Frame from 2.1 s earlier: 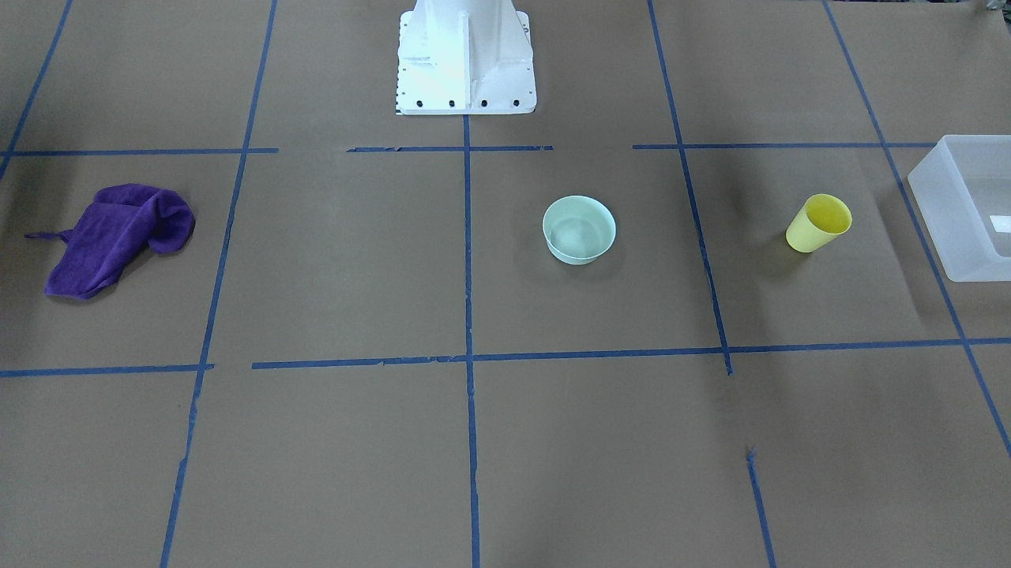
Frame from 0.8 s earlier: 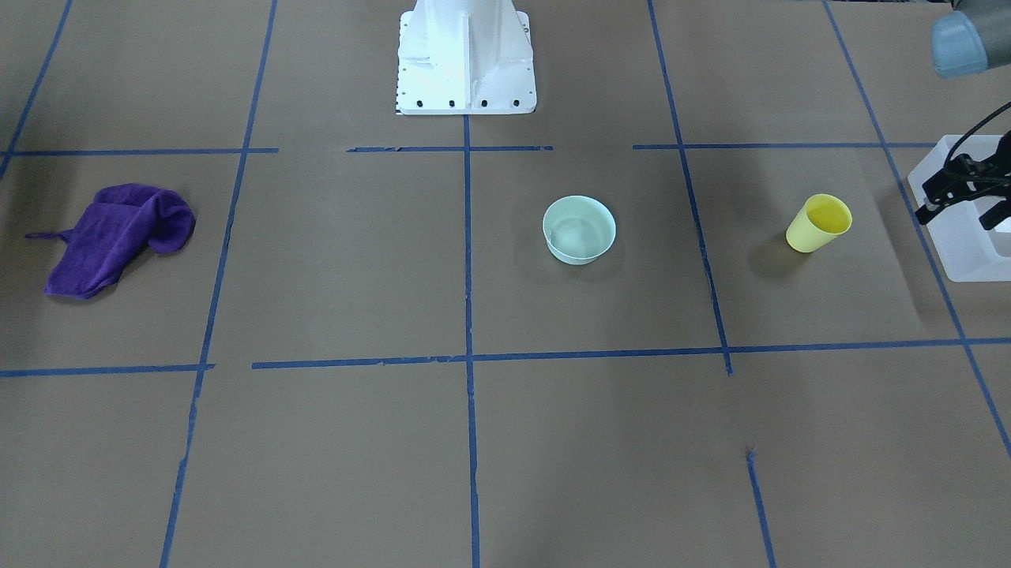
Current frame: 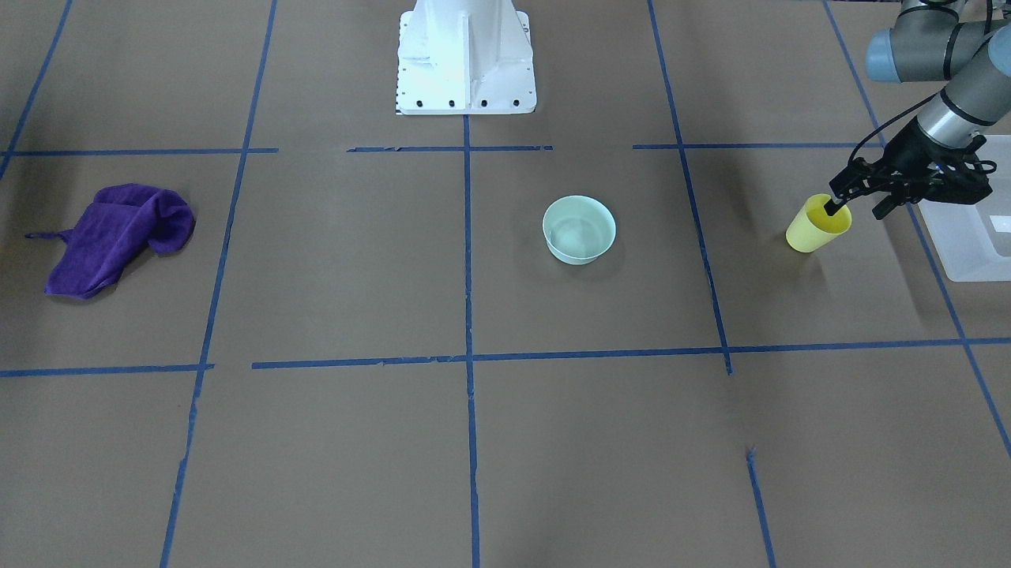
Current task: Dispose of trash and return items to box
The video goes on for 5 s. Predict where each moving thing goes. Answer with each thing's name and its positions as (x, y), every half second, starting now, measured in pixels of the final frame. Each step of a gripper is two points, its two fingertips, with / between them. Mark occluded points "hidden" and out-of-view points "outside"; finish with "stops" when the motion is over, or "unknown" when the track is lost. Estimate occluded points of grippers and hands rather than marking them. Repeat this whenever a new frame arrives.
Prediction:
yellow cup: (818, 222) (816, 221) (814, 219) (812, 218) (816, 201) (862, 197) (936, 201) (1001, 205) hidden hidden hidden
purple cloth: (117, 238) (117, 238) (117, 238) (117, 238) (117, 238) (117, 238) (117, 238) (117, 238) (117, 240) (121, 229) (126, 214)
robot's left gripper: (873, 216)/(828, 212) (869, 220)/(825, 217) (851, 225)/(829, 224) (831, 221)/(830, 221) (832, 200)/(830, 199) (873, 194)/(871, 194) (933, 196)/(931, 196) outside outside outside outside
robot's right gripper: outside outside outside outside outside outside (56, 245)/outside (148, 220)/(92, 223) (180, 215)/(126, 218) (164, 216)/(140, 217) (146, 207)/(143, 207)

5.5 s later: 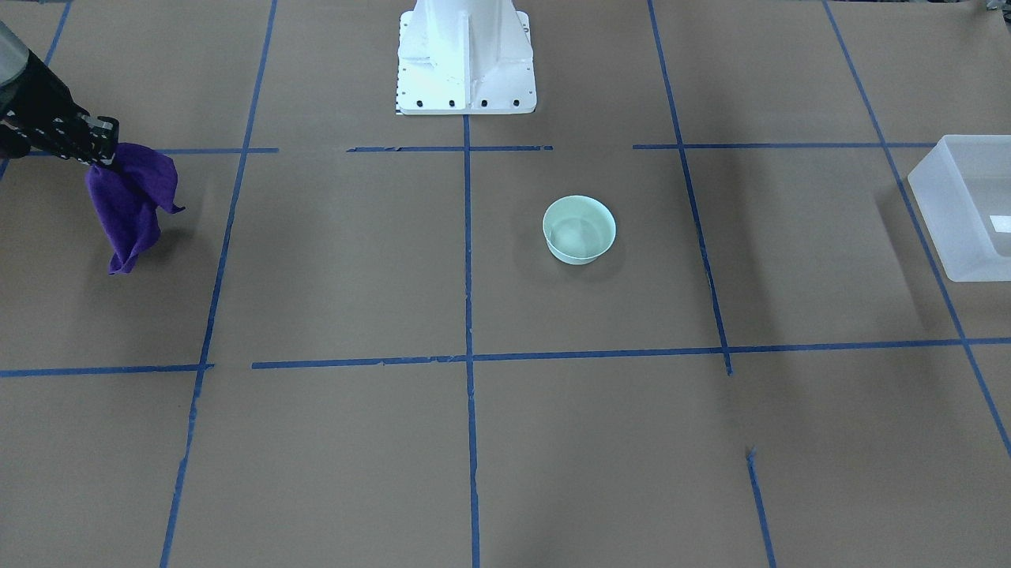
yellow cup: hidden hidden (1002, 179) (981, 188) (980, 191) stops
purple cloth: (131, 199) (103, 191) (75, 185) (47, 185) hidden hidden hidden hidden hidden hidden hidden
robot's left gripper: outside outside outside (1004, 191)/(1002, 191) outside/(989, 195) outside/(994, 190) outside (968, 210)/(905, 203) (835, 214)/(780, 208) (782, 208)/(730, 202) (716, 199)/(668, 196)
robot's right gripper: (118, 174)/(114, 174) (87, 163)/(83, 163) (60, 155)/(56, 156) (27, 151)/(23, 152) (10, 150)/(6, 150) outside outside outside outside outside outside

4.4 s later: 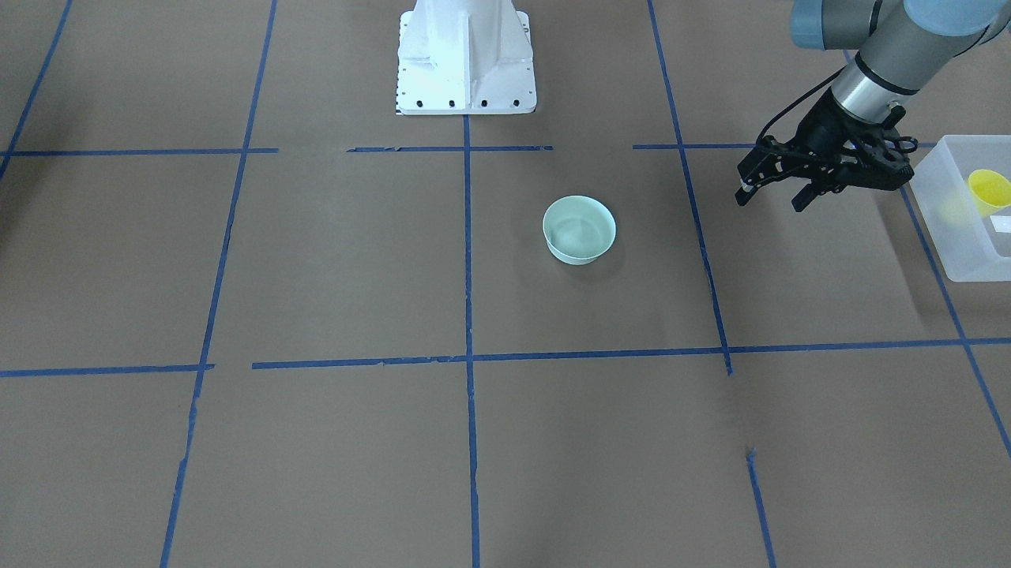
pale green bowl: (578, 229) (578, 229) (578, 229) (578, 229) (579, 226) (582, 219) (585, 212) (629, 218) (694, 229) (728, 235) hidden
robot's left gripper: (791, 209)/(739, 203) (729, 201)/(680, 197) (656, 200)/(609, 199) (635, 217)/(590, 219) (628, 225)/(590, 227) (614, 230)/(605, 231) (608, 218)/(607, 218) (649, 213)/(647, 214) (703, 228)/(702, 228) (830, 244)/(829, 244) outside

